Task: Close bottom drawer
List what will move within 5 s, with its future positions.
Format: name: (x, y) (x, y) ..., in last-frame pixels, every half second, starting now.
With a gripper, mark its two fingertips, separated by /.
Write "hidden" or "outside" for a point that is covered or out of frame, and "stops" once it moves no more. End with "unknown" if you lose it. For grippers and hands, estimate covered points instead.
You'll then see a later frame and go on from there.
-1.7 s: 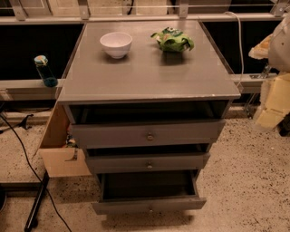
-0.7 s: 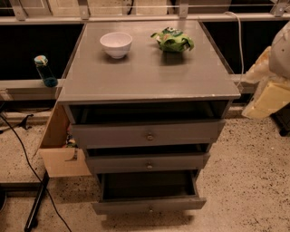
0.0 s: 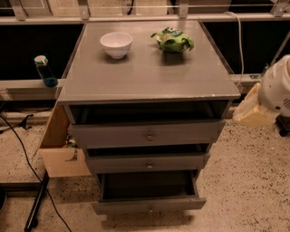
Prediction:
robot gripper with yellow fingers: (234, 114)/(235, 120) (224, 138)/(225, 145) (220, 149)/(222, 157) (218, 157)/(220, 165) (213, 171)/(215, 177) (205, 186)/(207, 192) (200, 197)/(201, 202) (198, 203)/(200, 208) (195, 211)/(198, 216) (191, 216)/(193, 221) (190, 219)/(192, 224)

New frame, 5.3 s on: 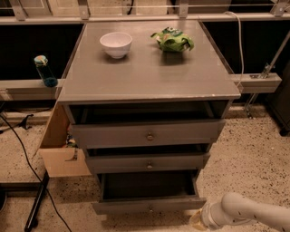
gray bottom drawer: (149, 193) (149, 193) (149, 193) (149, 193) (149, 193) (149, 192) (149, 192) (149, 189) (149, 187) (149, 184) (149, 183)
robot gripper with yellow fingers: (190, 219)/(192, 224) (187, 219)/(189, 223) (182, 218)/(184, 222) (175, 217)/(177, 221) (171, 216)/(172, 220) (168, 213)/(169, 217) (164, 210)/(166, 213) (162, 207)/(164, 210) (161, 204)/(162, 208) (158, 200)/(160, 203) (159, 198)/(160, 202)

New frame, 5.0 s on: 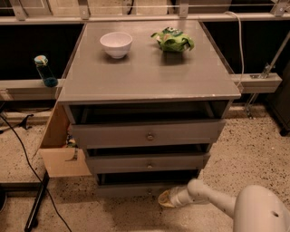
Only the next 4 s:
robot gripper with yellow fingers: (159, 198)/(160, 202) (160, 197)/(161, 201) (161, 194)/(162, 199) (162, 192)/(162, 197) (162, 192)/(162, 196) (162, 188)/(161, 193) (161, 185)/(160, 189) stops

